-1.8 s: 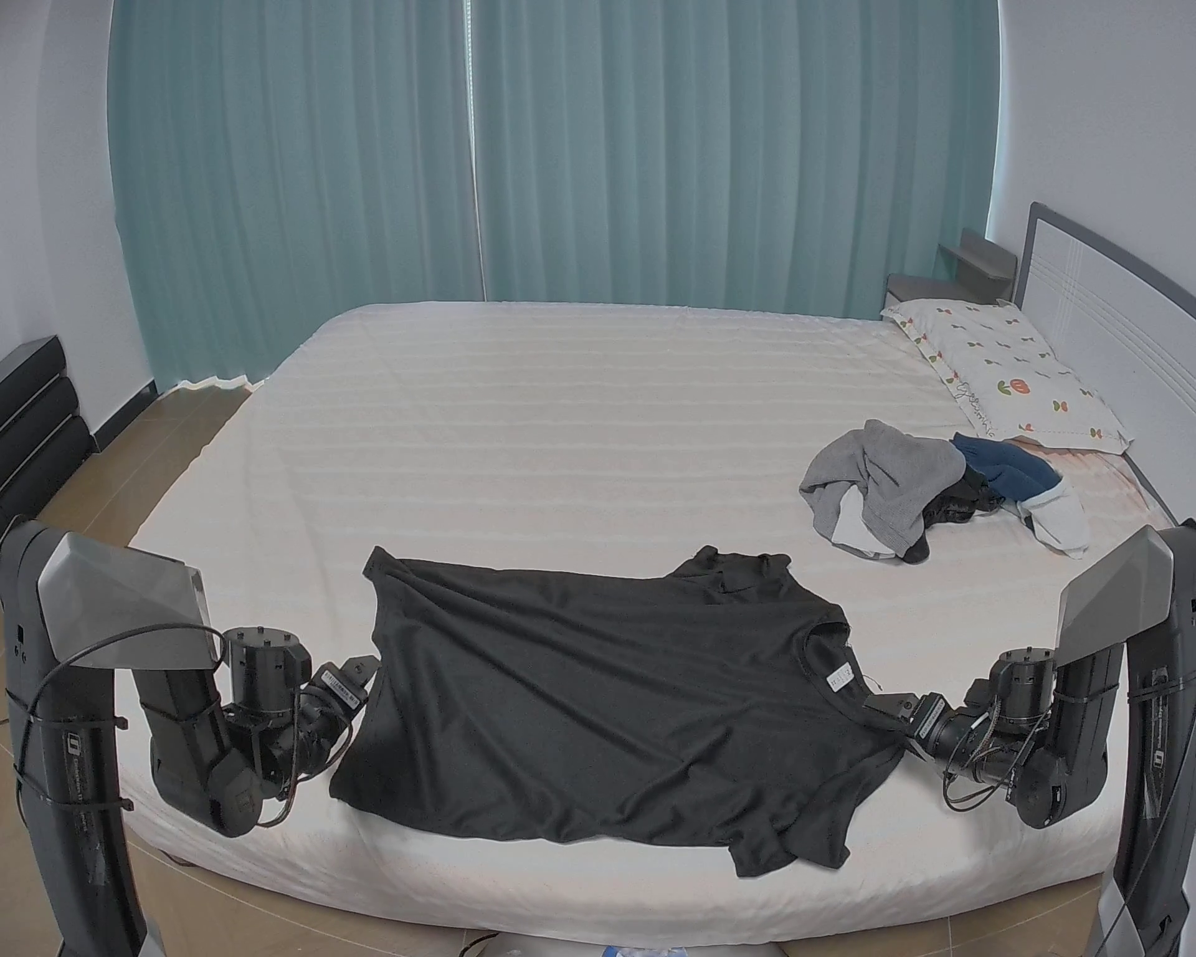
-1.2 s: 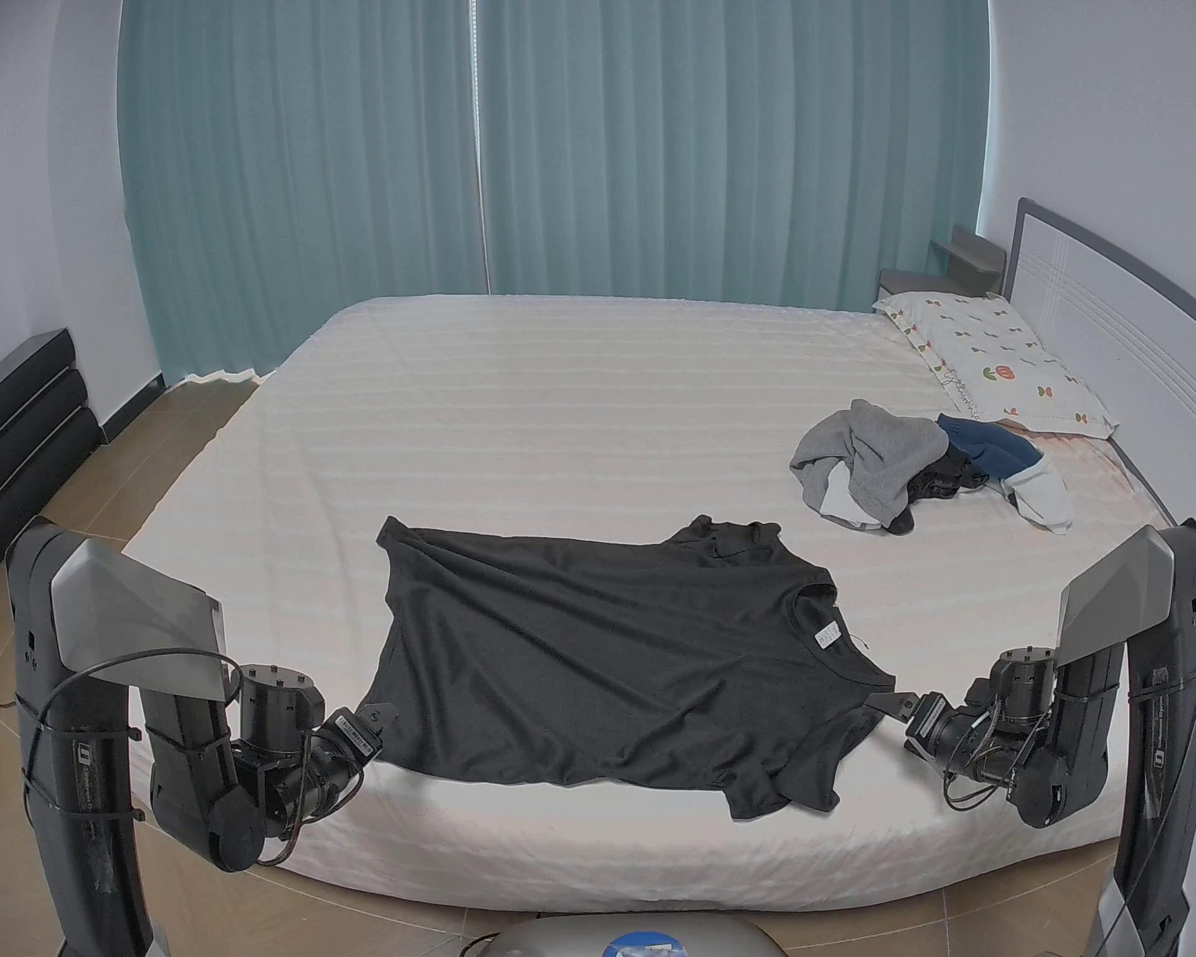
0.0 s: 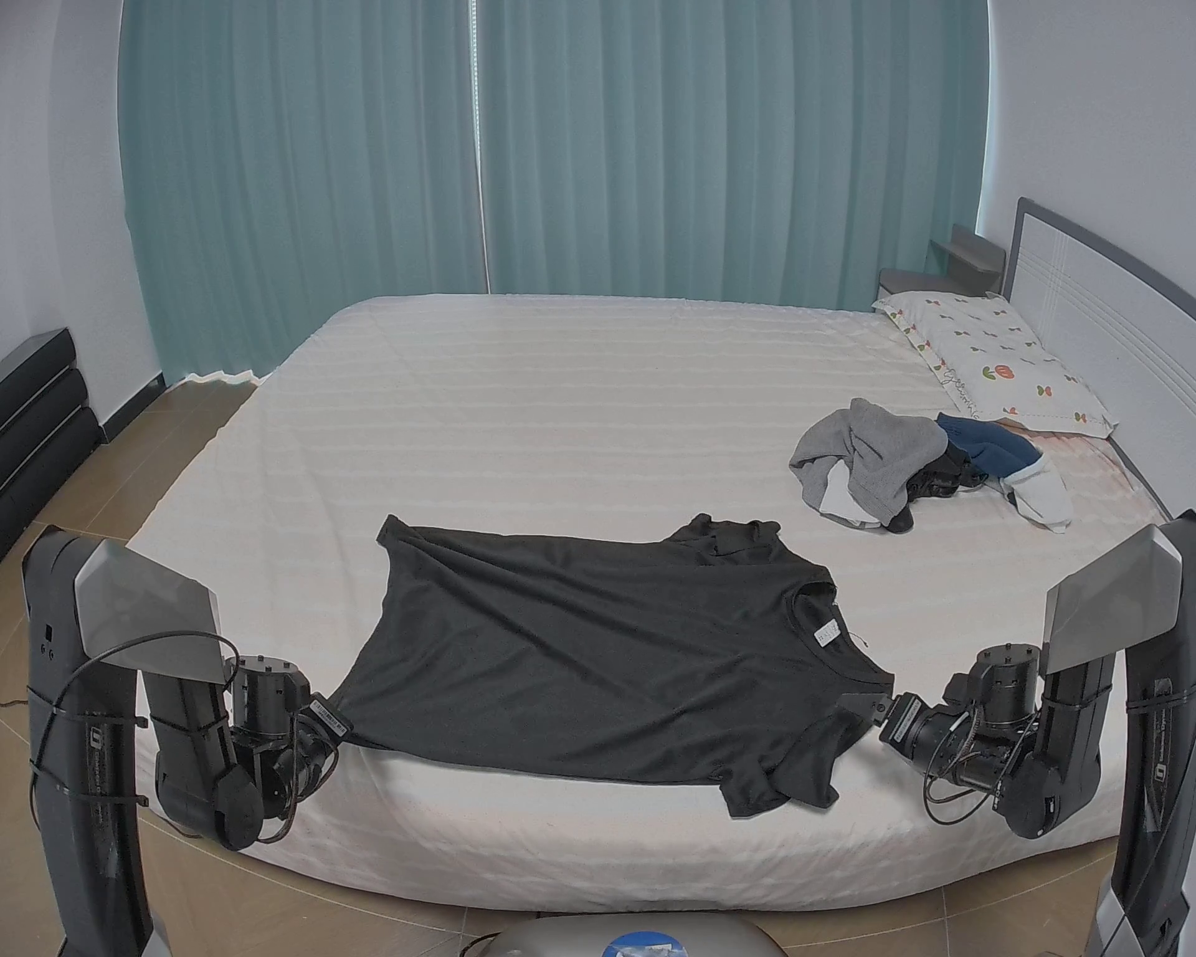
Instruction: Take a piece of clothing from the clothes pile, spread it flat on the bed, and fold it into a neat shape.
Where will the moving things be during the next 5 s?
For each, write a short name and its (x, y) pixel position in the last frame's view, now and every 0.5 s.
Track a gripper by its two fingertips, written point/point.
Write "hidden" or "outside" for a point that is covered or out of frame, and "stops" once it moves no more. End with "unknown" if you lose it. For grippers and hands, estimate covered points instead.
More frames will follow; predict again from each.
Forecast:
black T-shirt: (615, 656) (613, 656) (611, 654) (609, 652) (609, 652) (609, 652) (609, 657) (610, 668) (611, 680) (609, 690) (611, 695)
robot's left gripper: (325, 725)/(328, 722) (316, 720)/(319, 717) (318, 711)/(320, 707) (322, 715)/(324, 712) (322, 717)/(324, 714) (322, 718)/(325, 715) (322, 720)/(324, 717) (308, 740)/(311, 737) (303, 793)/(306, 792) (296, 804)/(300, 803) (276, 820)/(326, 806)
robot's right gripper: (845, 692)/(889, 730) (827, 685)/(846, 695) (823, 638)/(826, 640) (806, 621)/(836, 640) (822, 653)/(865, 677) (791, 720)/(840, 728) (815, 741)/(818, 742) (876, 769)/(879, 769) (895, 824)/(898, 824) (885, 860)/(889, 860) (863, 855)/(909, 845)

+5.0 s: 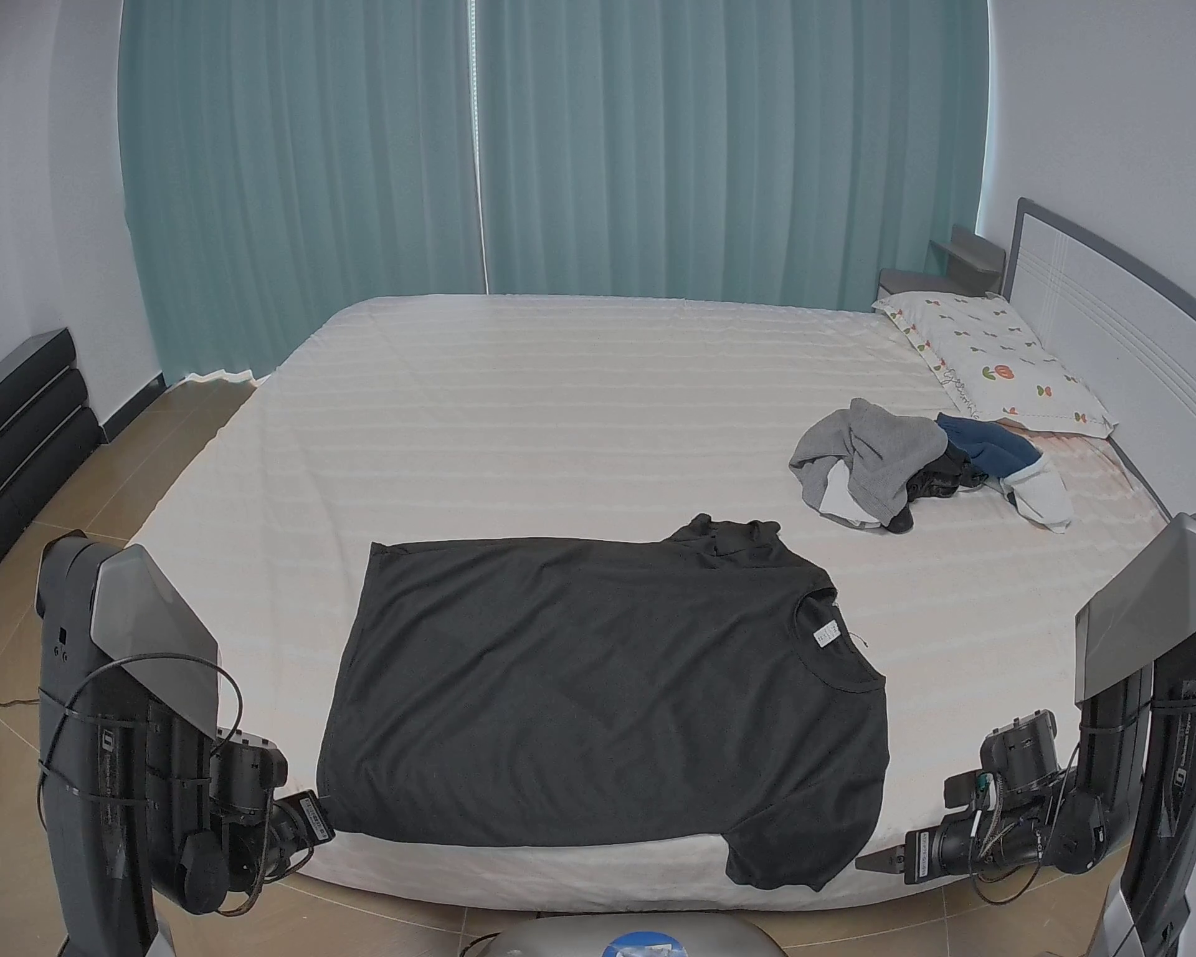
black T-shirt: (611, 695) (611, 695) (633, 695) (646, 715) (648, 745) stops
robot's left gripper: (276, 820)/(326, 806) (270, 797)/(340, 769) (273, 784)/(339, 749) (285, 778)/(345, 736) (298, 756)/(354, 709) (314, 660)/(367, 609) (354, 561)/(402, 507) (367, 592)/(410, 543) (376, 609)/(424, 566) (393, 582)/(397, 579) (384, 553)/(386, 551)
robot's right gripper: (863, 855)/(909, 845) (857, 792)/(914, 803) (858, 764)/(911, 785) (854, 769)/(908, 788) (851, 775)/(904, 796) (857, 735)/(900, 776) (859, 734)/(898, 777) (856, 742)/(895, 785) stops

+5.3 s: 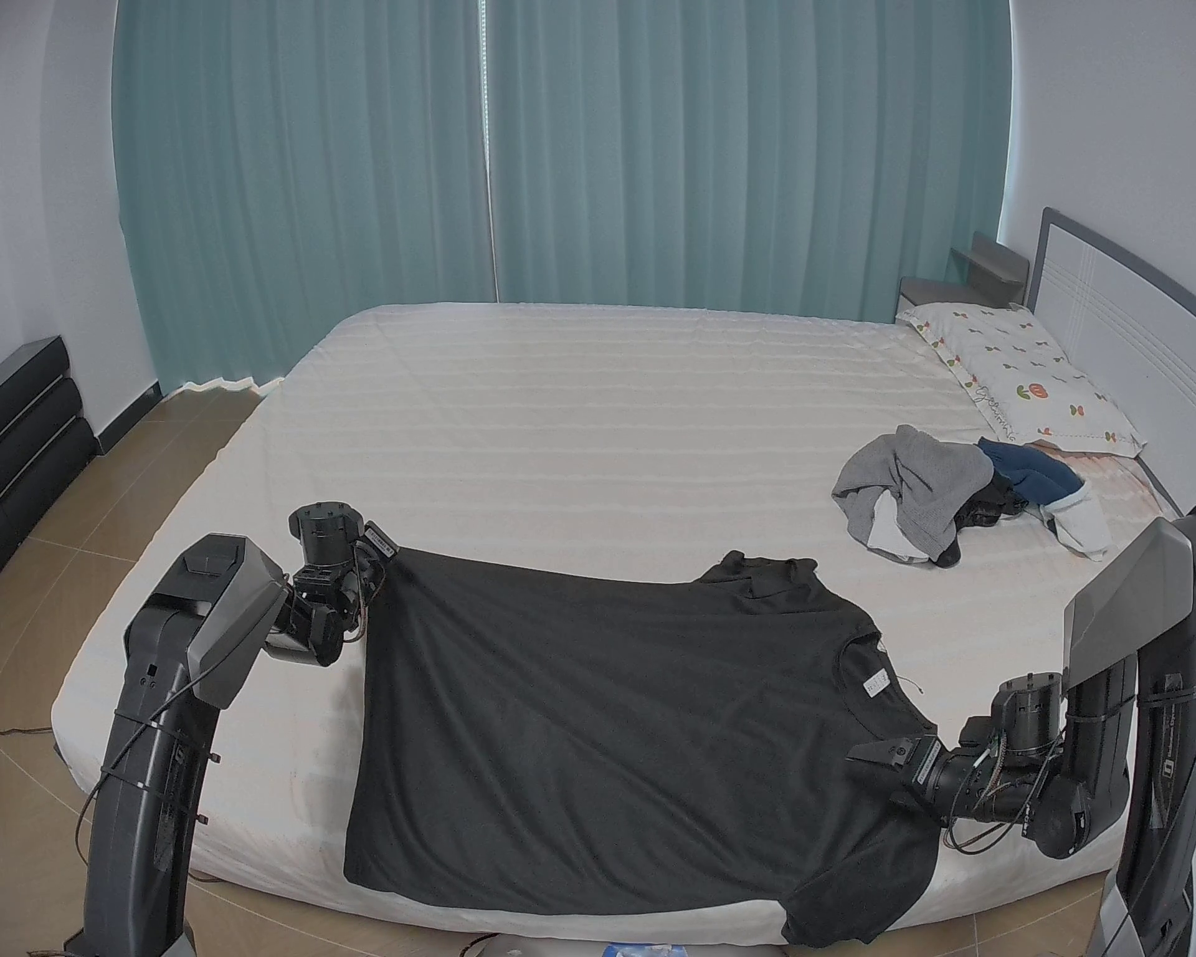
robot's left gripper: (369, 544)/(372, 542) (368, 545)/(370, 543) (348, 588)/(392, 541) (331, 622)/(377, 568) (313, 703)/(357, 642) (318, 725)/(359, 662) (324, 746)/(364, 685) (326, 756)/(366, 696) stops
robot's right gripper: (855, 746)/(895, 788) (855, 746)/(894, 788) (855, 746)/(894, 789) (857, 740)/(896, 783) (847, 633)/(890, 676) (824, 507)/(874, 548) (804, 509)/(851, 551) (790, 532)/(840, 565) (791, 543)/(825, 570) (812, 541)/(815, 543) (828, 494)/(830, 496)

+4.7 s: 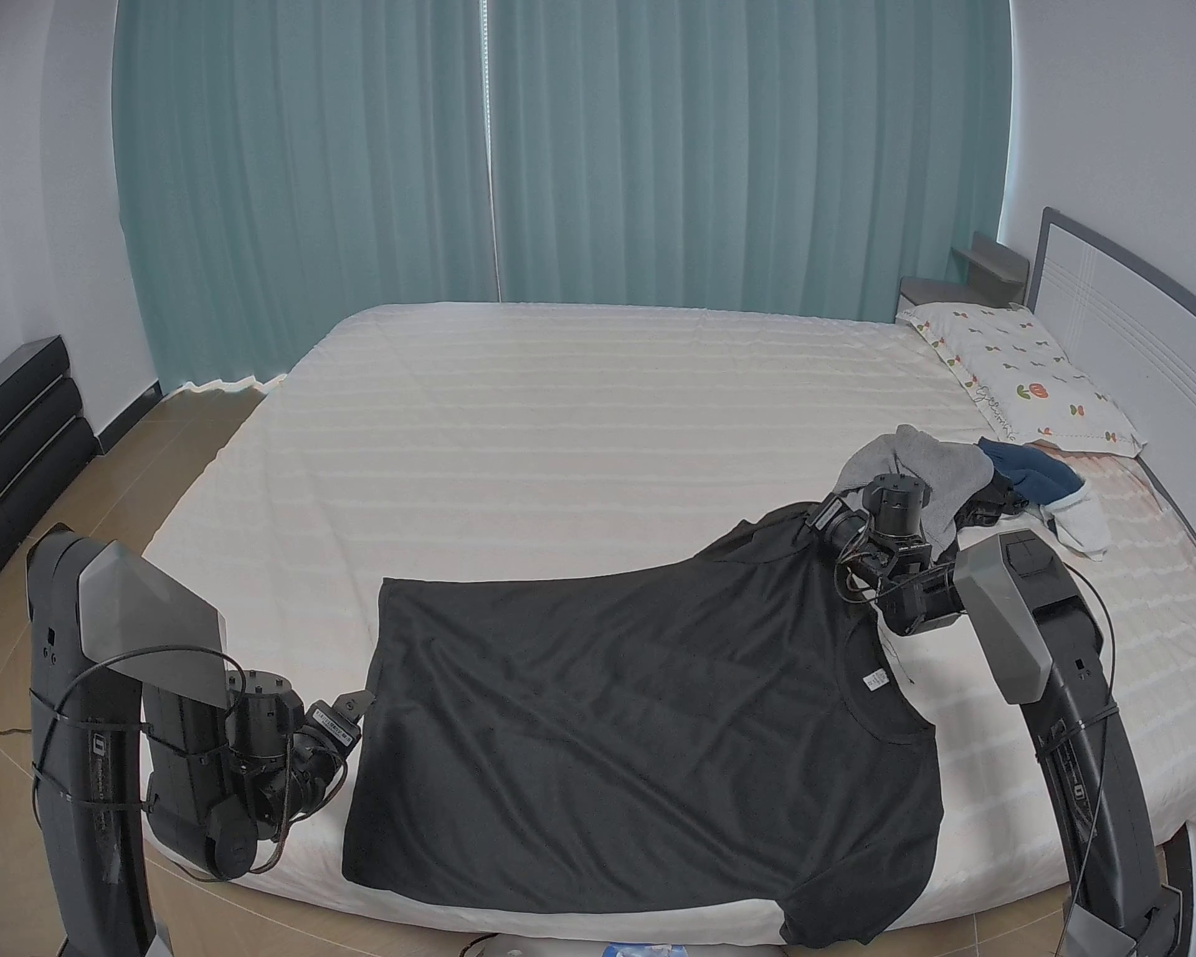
robot's left gripper: (327, 758)/(369, 699) (327, 758)/(369, 699) (327, 751)/(368, 691) (335, 667)/(383, 612) (373, 599)/(421, 548) (368, 612)/(417, 566) (391, 589)/(394, 586) (378, 578)/(381, 575) (375, 576)/(377, 573) (376, 578)/(379, 575) (375, 586)/(377, 583)
robot's right gripper: (820, 503)/(822, 505) (826, 503)/(837, 514) (816, 516)/(855, 556) (824, 519)/(863, 560) (820, 531)/(861, 568) (809, 540)/(852, 576) (809, 535)/(852, 571) (809, 533)/(853, 567) (827, 562)/(837, 570) (851, 536)/(853, 538) (848, 540)/(867, 556)

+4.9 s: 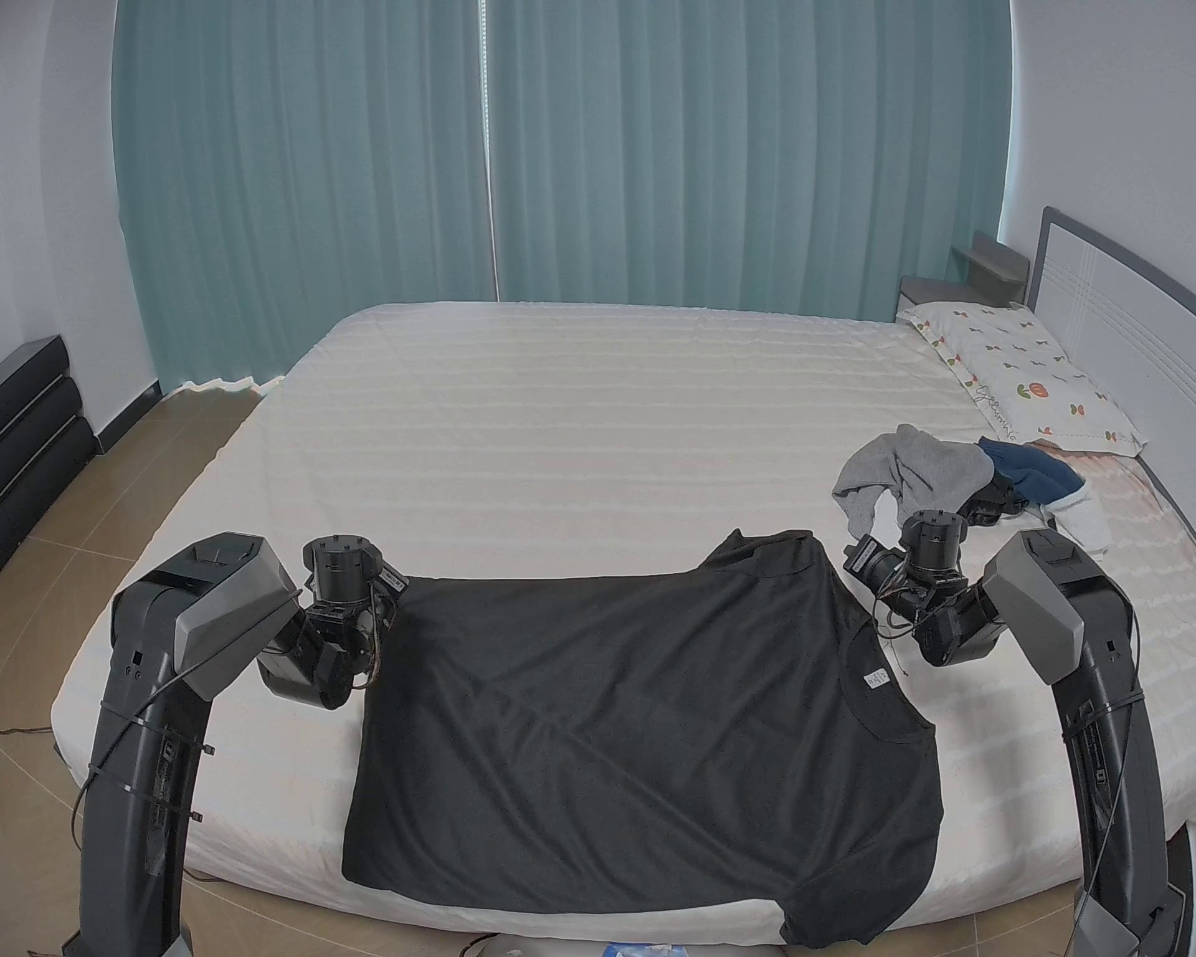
black T-shirt: (647, 738) (647, 738) (647, 731) (647, 701) (647, 664) stops
robot's left gripper: (376, 582)/(378, 579) (368, 578)/(370, 575) (359, 657)/(362, 653) (374, 732)/(377, 729) (375, 765)/(382, 757) (356, 782)/(422, 754) (359, 748)/(420, 738) (357, 769)/(420, 765) (352, 770)/(417, 766) (370, 767)/(435, 766) (365, 766)/(426, 764)
robot's right gripper: (854, 542)/(860, 547) (845, 560)/(889, 596) (877, 620)/(921, 656) (881, 687)/(922, 726) (876, 707)/(914, 748) (872, 709)/(911, 748) (861, 724)/(900, 762) (856, 733)/(894, 771) stops

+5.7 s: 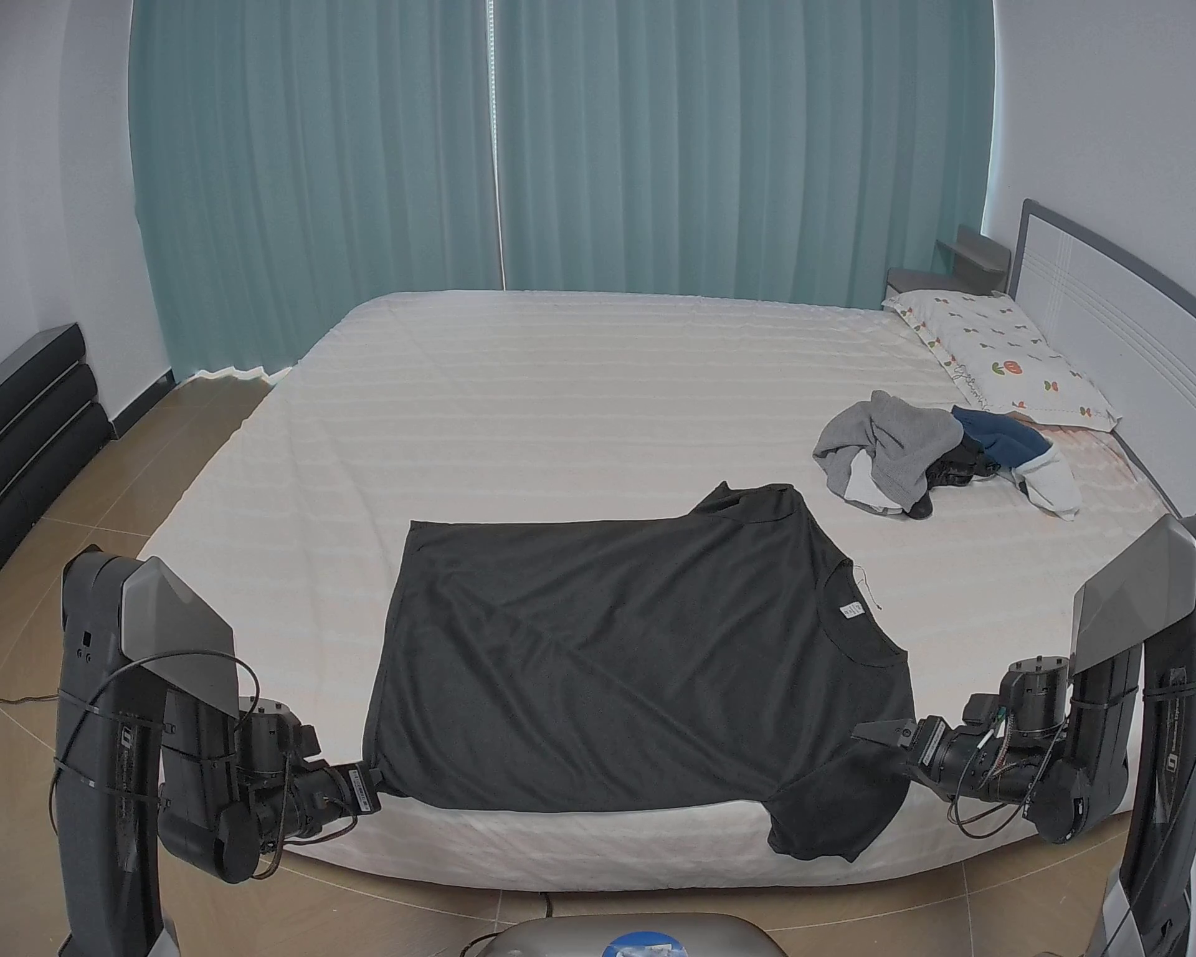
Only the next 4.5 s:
robot's left gripper: (374, 775)/(378, 775) (366, 754)/(370, 753) stops
robot's right gripper: (860, 723)/(899, 759) (869, 684)/(909, 719) (882, 684)/(925, 717) (885, 702)/(914, 720) (898, 654)/(900, 656) (888, 648)/(905, 660) (877, 692)/(917, 716) (864, 730)/(909, 745) (855, 735)/(897, 747) (897, 762)/(900, 762)

